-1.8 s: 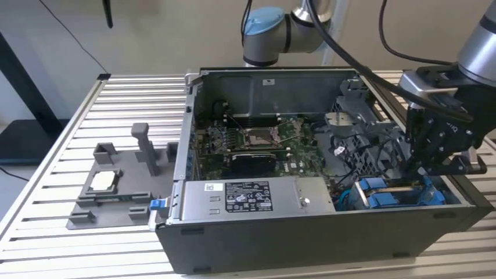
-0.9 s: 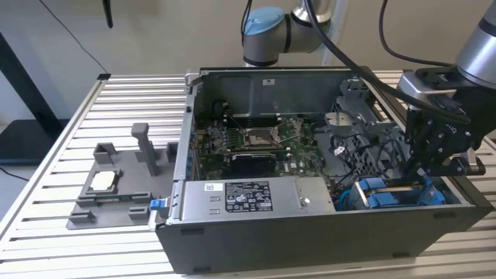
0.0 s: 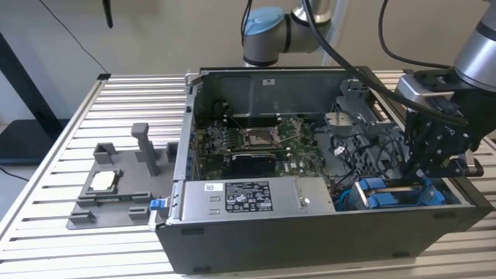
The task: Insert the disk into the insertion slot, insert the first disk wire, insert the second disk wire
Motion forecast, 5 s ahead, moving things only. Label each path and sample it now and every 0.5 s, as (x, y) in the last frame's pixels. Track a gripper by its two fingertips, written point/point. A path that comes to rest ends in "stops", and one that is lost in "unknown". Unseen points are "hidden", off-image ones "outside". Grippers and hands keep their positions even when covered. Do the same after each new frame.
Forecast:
gripper: (405, 175)/(408, 180) (404, 174)/(409, 181) (406, 170)/(411, 179) (412, 162)/(418, 170) (417, 154)/(424, 163) (422, 148)/(429, 156) (423, 147)/(430, 155) (422, 146)/(428, 155) (417, 145)/(423, 153) (411, 143)/(417, 151) (405, 140)/(410, 149)

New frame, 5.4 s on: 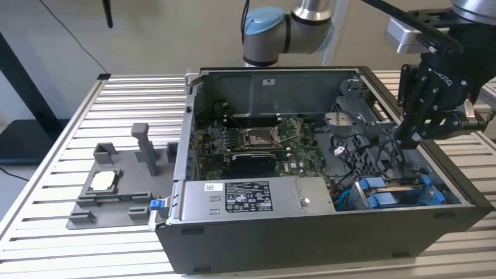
gripper: (399, 138)/(404, 146) (391, 135)/(396, 143) (383, 133)/(388, 141) (376, 132)/(381, 140) (371, 132)/(375, 140) (367, 133)/(372, 141) stops

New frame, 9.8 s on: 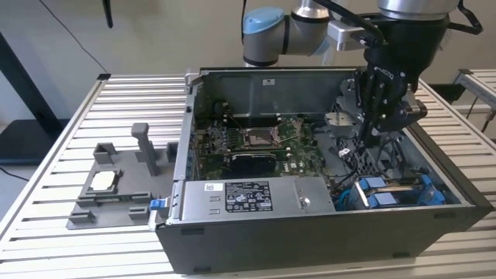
gripper: (367, 139)/(371, 144) (368, 141)/(370, 143) (370, 143)/(371, 145) (370, 145)/(372, 147) (370, 148)/(375, 153) (371, 148)/(376, 153) (373, 147)/(377, 152) (373, 145)/(378, 150) (374, 144)/(378, 150) (375, 146)/(379, 151) (377, 149)/(379, 151)

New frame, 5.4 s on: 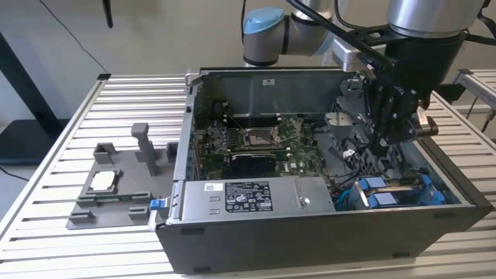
gripper: (377, 149)/(379, 151) (376, 148)/(379, 153) (373, 146)/(379, 156) (372, 146)/(379, 155) (373, 144)/(375, 148) (373, 143)/(375, 146) (375, 146)/(377, 149) (378, 150)/(380, 152) (381, 154)/(382, 156) (383, 158)/(385, 161) (385, 160)/(387, 163)

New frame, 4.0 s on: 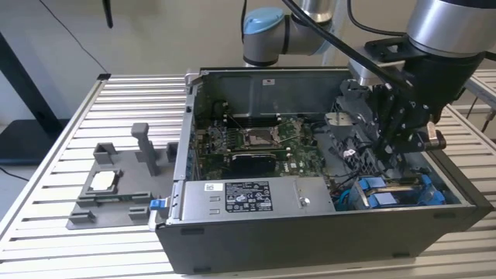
black disk wire with white tag: (357, 152) (359, 153) (361, 153) (363, 154) (364, 155) (365, 156) stops
gripper: (381, 154)/(382, 156) (383, 158)/(385, 161) (385, 160)/(387, 163) (387, 162)/(389, 165) (389, 165)/(391, 168) (389, 168)/(391, 171) (390, 169)/(392, 172) (390, 170)/(392, 173) stops

